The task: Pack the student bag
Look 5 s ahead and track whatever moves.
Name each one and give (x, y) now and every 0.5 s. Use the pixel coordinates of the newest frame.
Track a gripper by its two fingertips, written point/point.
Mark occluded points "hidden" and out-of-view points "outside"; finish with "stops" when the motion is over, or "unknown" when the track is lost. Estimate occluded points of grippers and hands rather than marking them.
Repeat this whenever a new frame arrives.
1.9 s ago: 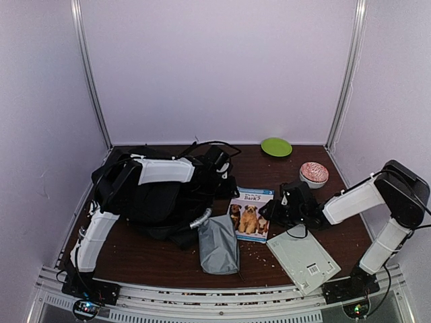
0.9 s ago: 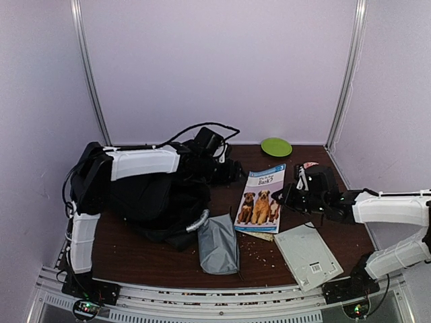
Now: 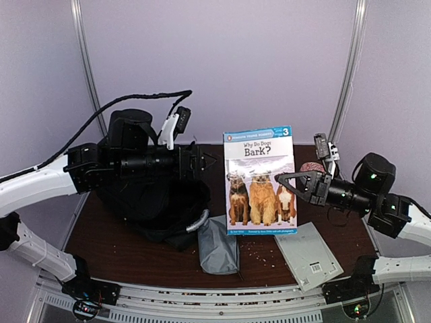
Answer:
dog picture book: (260, 181) (246, 181) (236, 166) (215, 114) (224, 122) (245, 131) (279, 180) (260, 193) (235, 200) (205, 197) (187, 194)
grey zip pouch: (219, 244) (219, 244) (219, 244) (219, 244) (219, 244) (219, 244) (219, 244) (219, 244) (222, 246) (226, 248) (227, 248)
black backpack: (155, 196) (155, 196) (155, 196) (155, 196) (155, 196) (155, 196) (155, 196) (155, 195) (157, 193) (161, 191) (164, 190)
left gripper: (218, 159)/(213, 164) (226, 160)/(222, 164) (215, 147)/(212, 150) (186, 104)/(184, 108) (193, 111)/(191, 114) (198, 126)/(195, 139) (178, 205)/(172, 204) (169, 210)/(164, 206) (163, 201)/(158, 198) (161, 192)/(156, 190) (159, 191)/(154, 189)
right gripper: (275, 178)/(278, 181) (265, 177)/(268, 181) (267, 175)/(271, 180) (260, 170)/(267, 175) (259, 150)/(264, 166) (276, 147)/(279, 153) (295, 190)/(297, 194) (279, 199)/(281, 203) (255, 203)/(258, 207) (224, 197)/(228, 201) (201, 192)/(205, 196)

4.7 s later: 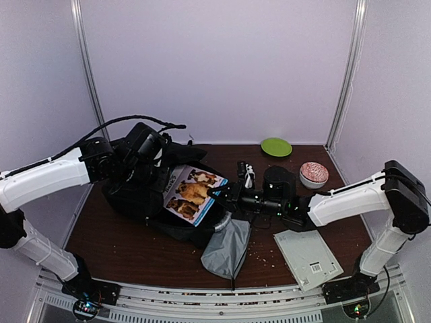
dog picture book: (191, 192) (186, 194) (184, 195) (181, 196) (179, 194) (177, 191) (175, 189) (175, 188) hidden hidden (175, 188)
pale grey Gatsby book: (308, 256) (308, 256) (308, 256) (308, 256) (308, 256) (308, 256) (308, 256) (308, 256) (307, 256) (284, 253) (280, 253)
left gripper: (160, 191)/(156, 189) (160, 192)/(155, 190) (162, 193)/(157, 191) (164, 194)/(159, 192) (170, 191)/(165, 193) (177, 187)/(171, 193) (184, 183)/(177, 194) (216, 206)/(209, 214) (243, 215)/(236, 224) (258, 220)/(251, 227) (264, 243)/(255, 247)
right gripper: (207, 192)/(211, 196) (201, 191)/(205, 195) (199, 189)/(204, 194) (198, 187)/(203, 193) (232, 198)/(237, 204) (266, 209)/(271, 216) (301, 221)/(305, 228) (317, 236)/(324, 241) (312, 239)/(327, 253) (290, 231)/(314, 256) (292, 230)/(315, 253)

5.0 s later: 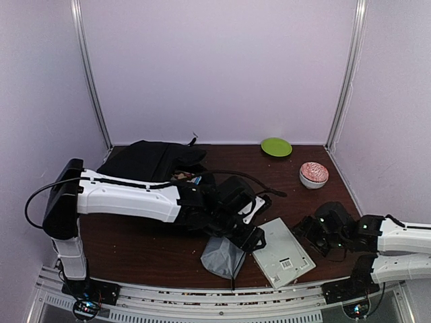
pale grey Gatsby book: (280, 253) (279, 253) (273, 253) (267, 253) (270, 252) (275, 250) (277, 251) (271, 251) (268, 250) (267, 250) (265, 249)
grey zip pouch: (226, 248) (223, 248) (213, 245) (206, 243) stops
left gripper: (265, 245)/(255, 248) (260, 264)/(252, 264) (256, 259)/(248, 260) (254, 255)/(245, 256) (257, 250)/(249, 251) (259, 245)/(253, 246) (266, 238)/(260, 239) (262, 244)/(254, 244) (257, 246)/(250, 246) stops
right gripper: (292, 229)/(315, 253) (292, 236)/(312, 255) (283, 239)/(300, 256) (275, 242)/(291, 257) (279, 243)/(294, 256) (285, 243)/(297, 255) (288, 242)/(299, 254) (282, 240)/(295, 253) (281, 243)/(292, 254) (281, 244)/(291, 254) (279, 241)/(289, 251)

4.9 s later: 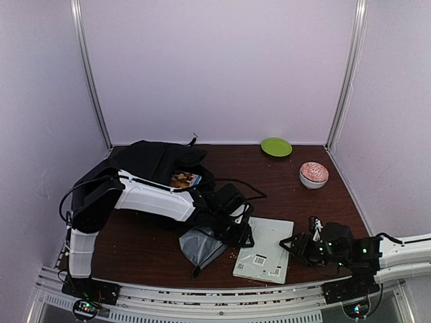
pale grey Gatsby book: (265, 250) (266, 246) (272, 242) (276, 243) (280, 241) (286, 239) (290, 238) (287, 216) (281, 165) (278, 140) (271, 144)
left gripper: (253, 246)/(246, 246) (256, 246)/(248, 246) (267, 242)/(261, 244) (268, 242)/(261, 244) (271, 238)/(264, 240) (280, 231)/(272, 232) (283, 225)/(276, 226) (263, 182)/(257, 186) (236, 136)/(229, 141) (230, 119)/(222, 124) (236, 115)/(226, 122)
right gripper: (279, 243)/(290, 253) (276, 234)/(287, 245) (273, 218)/(277, 228) (270, 224)/(277, 234) (273, 230)/(281, 237) (280, 238)/(290, 240) (290, 242)/(300, 240) (292, 221)/(302, 219) (287, 185)/(296, 181) (279, 158)/(288, 148) (271, 163)/(279, 153)

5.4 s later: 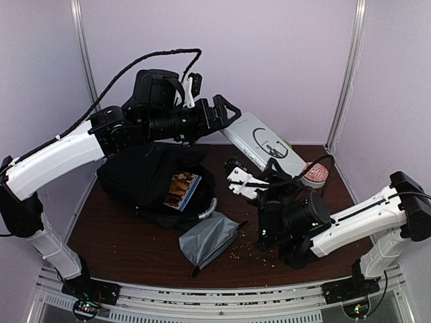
pale grey Gatsby book: (265, 148) (267, 147) (267, 144) (255, 150) (237, 142) (217, 130) (209, 122) (211, 124) (232, 137) (259, 175) (261, 194)
left gripper: (241, 113)/(230, 121) (243, 123)/(230, 133) (242, 126)/(230, 137) (235, 131)/(226, 139) (213, 123)/(205, 131) (187, 113)/(182, 121) (172, 107)/(170, 114) (174, 107)/(171, 116) (159, 111)/(153, 122) (166, 168)/(158, 170) (175, 201)/(168, 198)
right gripper: (265, 169)/(272, 158) (266, 168)/(273, 157) (265, 168)/(272, 157) (259, 169)/(272, 149) (254, 162)/(263, 153) (250, 153)/(254, 159) (245, 145)/(247, 161) (239, 141)/(243, 153) (254, 148)/(258, 155) (274, 180)/(278, 186) (274, 197)/(278, 203)

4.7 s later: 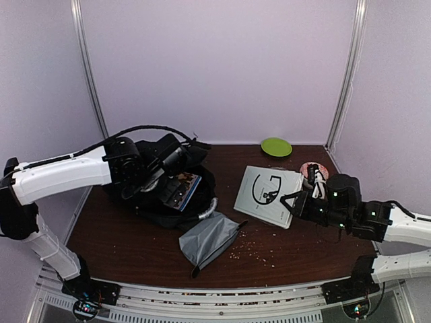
pale grey Gatsby book: (269, 196) (256, 193) (233, 192) (208, 190) (181, 186) (173, 188) (174, 191) stops
grey zip pouch: (209, 240) (209, 240) (210, 241) (213, 243) (216, 244) stops
left gripper: (177, 205)/(169, 202) (174, 199)/(167, 195) (170, 189)/(164, 186) (169, 185)/(164, 182) (170, 185)/(164, 182) (169, 185)/(164, 182) (170, 186)/(164, 183) (170, 187)/(164, 184) (170, 188)/(164, 185) (167, 190)/(161, 188) (163, 193)/(157, 190)
right gripper: (280, 199)/(284, 205) (270, 196)/(274, 202) (248, 194)/(252, 199) (221, 190)/(225, 196) (193, 184)/(197, 190) (177, 188)/(184, 194) (186, 185)/(193, 194) (189, 188)/(196, 197) (192, 192)/(198, 199) (203, 205)/(209, 212) (216, 221)/(224, 229)

